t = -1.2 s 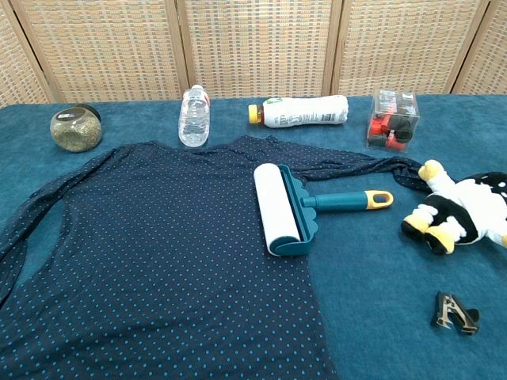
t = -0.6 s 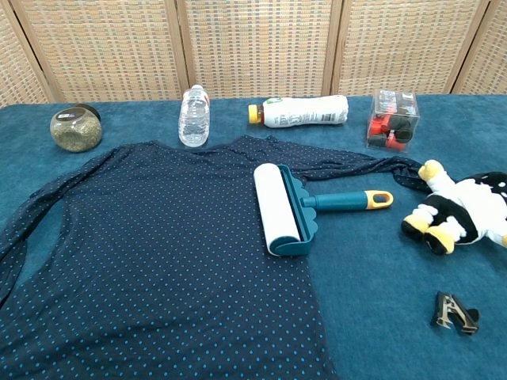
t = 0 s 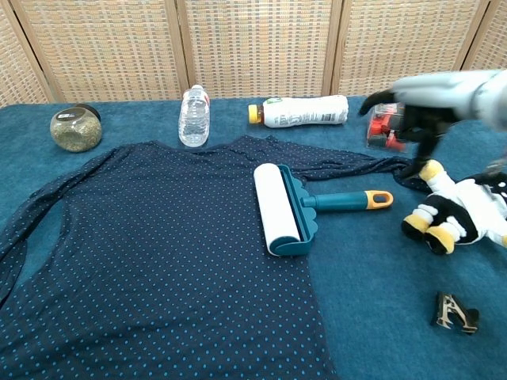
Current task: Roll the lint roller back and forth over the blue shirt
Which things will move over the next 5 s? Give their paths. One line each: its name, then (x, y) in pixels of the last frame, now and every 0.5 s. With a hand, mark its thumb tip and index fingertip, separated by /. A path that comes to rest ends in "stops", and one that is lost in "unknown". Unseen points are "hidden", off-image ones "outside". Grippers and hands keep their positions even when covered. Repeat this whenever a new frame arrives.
teal lint roller with white roll: (305, 207) (305, 207) (305, 207) (305, 208) (293, 198) (248, 190) (217, 207) (251, 207) (313, 184) (234, 219) (231, 220)
five-fingered robot hand: (402, 175)/(360, 114) (356, 192)/(337, 162) (352, 206)/(334, 180) (348, 214)/(331, 191) (335, 203)/(321, 184) (291, 188)/(278, 169) (261, 199)/(246, 180) (292, 198)/(276, 180) (352, 171)/(336, 156) (277, 212)/(260, 195) (272, 212)/(255, 196)

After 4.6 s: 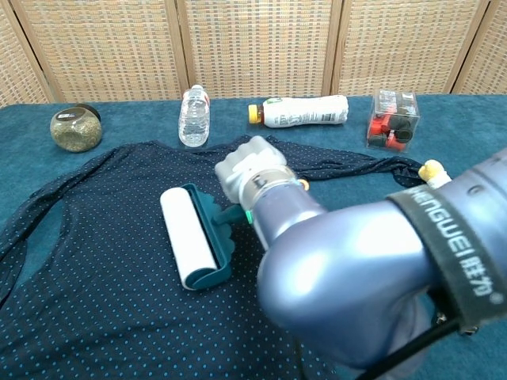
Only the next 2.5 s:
teal lint roller with white roll: (215, 228) (234, 218) (316, 188) (304, 196) stops
five-fingered robot hand: (259, 222)/(242, 205) (275, 210)/(258, 194) (356, 181)/(339, 164) (352, 186)/(310, 122) outside outside

